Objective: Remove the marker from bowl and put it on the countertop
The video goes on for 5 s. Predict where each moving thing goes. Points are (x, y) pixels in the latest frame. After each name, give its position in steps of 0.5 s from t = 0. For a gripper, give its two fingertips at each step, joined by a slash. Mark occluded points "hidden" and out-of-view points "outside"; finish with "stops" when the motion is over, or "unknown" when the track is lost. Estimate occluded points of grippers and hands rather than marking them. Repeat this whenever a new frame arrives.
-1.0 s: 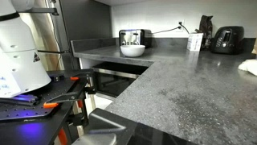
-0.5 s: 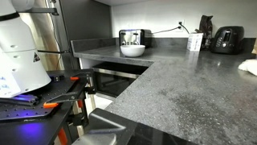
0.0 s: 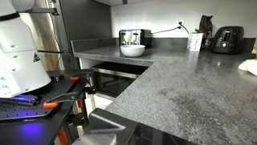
white marker with black cap: hidden hidden hidden hidden hidden hidden hidden hidden (145, 30) (152, 44) (159, 57)
gripper: outside/(125, 3) (142, 22)/(141, 24) (140, 37)/(139, 37) (138, 44)/(137, 43) (135, 47)/(135, 46) (134, 52)/(135, 51) (136, 55)/(136, 55) (138, 49)/(138, 49) (144, 33)/(144, 32) (159, 47)/(160, 47) (167, 59)/(168, 59)

